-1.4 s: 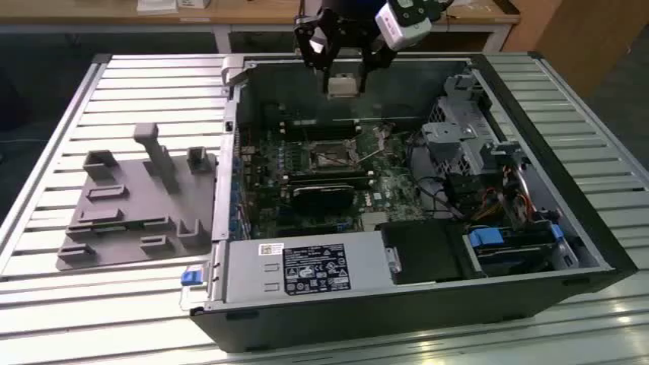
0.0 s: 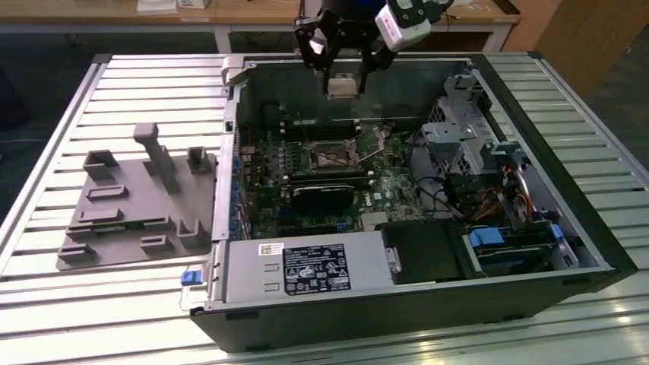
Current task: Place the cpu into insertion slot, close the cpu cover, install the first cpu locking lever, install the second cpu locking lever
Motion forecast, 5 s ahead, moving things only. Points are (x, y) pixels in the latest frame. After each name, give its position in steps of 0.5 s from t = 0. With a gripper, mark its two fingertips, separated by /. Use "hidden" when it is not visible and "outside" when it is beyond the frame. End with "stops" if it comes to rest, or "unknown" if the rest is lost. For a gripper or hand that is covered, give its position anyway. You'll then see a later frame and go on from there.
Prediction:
silver square CPU: (343, 88) (342, 91) (342, 94) (341, 97) (341, 99) (340, 104) (340, 108) (339, 112) (339, 116) (339, 120) (339, 123)
gripper: (357, 99)/(328, 99) (356, 102)/(328, 102) (356, 106)/(327, 106) (355, 108)/(327, 108) (354, 110)/(327, 110) (354, 112)/(326, 112) (353, 116)/(326, 117) (353, 120)/(326, 120) (352, 124)/(325, 124) (352, 128)/(325, 128) (351, 131)/(325, 132)

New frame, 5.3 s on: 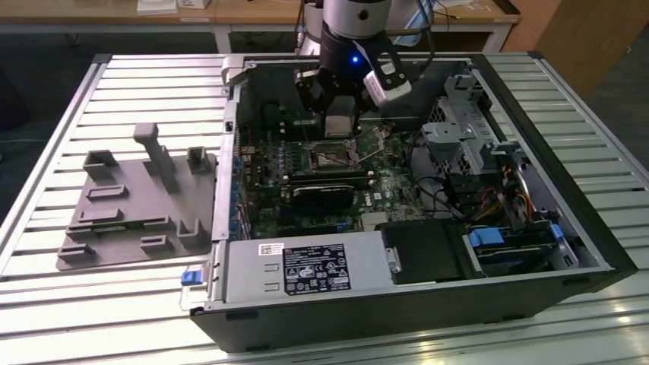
silver square CPU: (339, 126) (339, 127) (339, 128) (339, 130) (339, 131) (339, 133) (339, 135) (339, 137) stops
gripper: (351, 133)/(325, 133) (351, 134)/(325, 133) (352, 137)/(326, 134) (352, 139)/(327, 135) (353, 142)/(328, 136) (353, 145)/(329, 137) (353, 147)/(330, 138) (353, 150)/(331, 139) (353, 152)/(332, 141) stops

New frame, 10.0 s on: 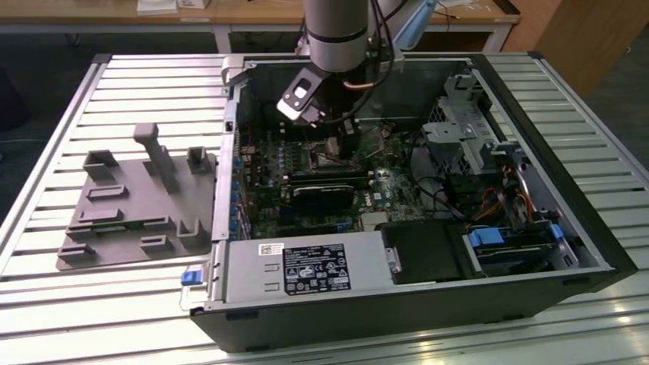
gripper: (344, 162)/(339, 143) (343, 162)/(338, 144) (341, 162)/(336, 144) (339, 163)/(334, 145) (337, 164)/(333, 146) (335, 165)/(331, 147) stops

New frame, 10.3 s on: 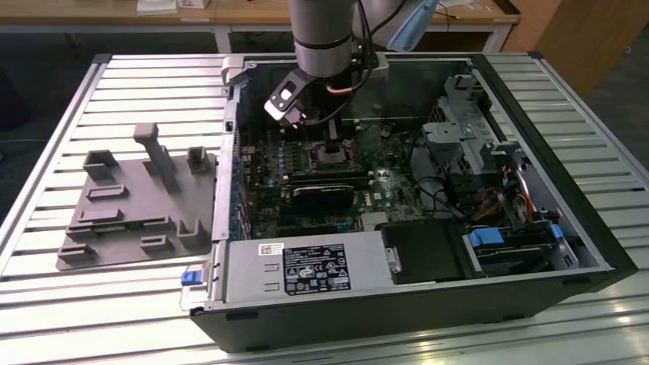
gripper: (333, 158)/(332, 151) (332, 154)/(332, 154) (332, 154)/(332, 154) (334, 154)/(333, 154) (335, 154)/(335, 154) (335, 154)/(335, 154) (336, 151)/(335, 151) (336, 146)/(336, 146) (337, 142)/(337, 141) stops

